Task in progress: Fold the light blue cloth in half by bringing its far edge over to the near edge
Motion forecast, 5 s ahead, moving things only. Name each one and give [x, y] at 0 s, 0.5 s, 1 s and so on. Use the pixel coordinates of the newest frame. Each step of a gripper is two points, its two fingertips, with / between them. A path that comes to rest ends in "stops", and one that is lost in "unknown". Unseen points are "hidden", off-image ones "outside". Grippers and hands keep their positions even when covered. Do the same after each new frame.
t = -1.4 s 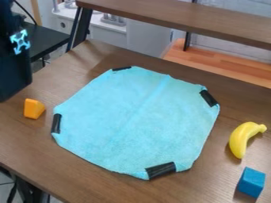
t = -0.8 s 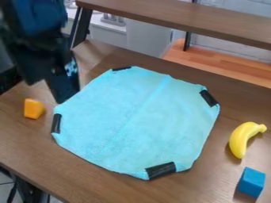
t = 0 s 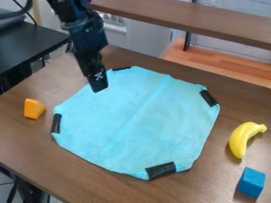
light blue cloth: [138, 121] [138, 121] [138, 121] [138, 121] [138, 121] [138, 121] [137, 122] [138, 127] [138, 133] [140, 138] [141, 143]
black robot gripper: [101, 89]/[88, 76] [113, 79]/[102, 67] [121, 73]/[111, 63] [123, 74]/[113, 66] [125, 76]/[115, 68] [122, 76]/[117, 72] [121, 78]/[118, 76] [120, 96]/[118, 94] [120, 124]/[117, 122] [124, 146]/[122, 143] [128, 169]/[126, 165]

